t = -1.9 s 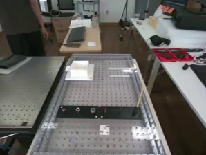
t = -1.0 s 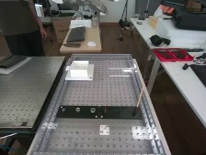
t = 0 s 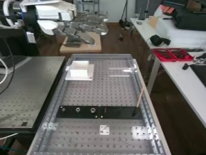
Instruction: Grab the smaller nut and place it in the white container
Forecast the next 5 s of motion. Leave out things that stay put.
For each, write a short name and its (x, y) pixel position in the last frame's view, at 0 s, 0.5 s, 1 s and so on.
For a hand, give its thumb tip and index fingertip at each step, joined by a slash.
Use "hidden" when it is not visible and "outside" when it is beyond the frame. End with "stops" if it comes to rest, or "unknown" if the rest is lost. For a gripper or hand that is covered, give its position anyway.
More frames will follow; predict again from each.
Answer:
five-fingered robot hand: (93, 43)/(105, 33) (88, 62)/(99, 52) (81, 86)/(91, 76) (74, 100)/(84, 90) (72, 109)/(81, 98) (71, 115)/(80, 104) (73, 118)/(80, 108) (74, 120)/(82, 110) (75, 121)/(83, 111) (76, 123)/(84, 113) (76, 125)/(85, 115)

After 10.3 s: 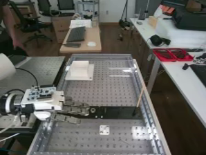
five-fingered robot hand: (80, 122)/(88, 114) (82, 117)/(89, 108) (86, 103)/(92, 95) (92, 81)/(97, 75) (96, 65)/(100, 61) (96, 58)/(99, 54) (96, 55)/(99, 51) (97, 55)/(99, 51) (98, 54)/(100, 51) (100, 51)/(102, 47) (106, 41)/(110, 34)

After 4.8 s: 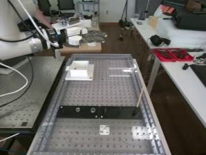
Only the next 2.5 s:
five-fingered robot hand: (104, 41)/(107, 36) (108, 42)/(115, 33) (105, 40)/(117, 28) (106, 43)/(117, 31) (105, 44)/(117, 33) (103, 43)/(115, 32)

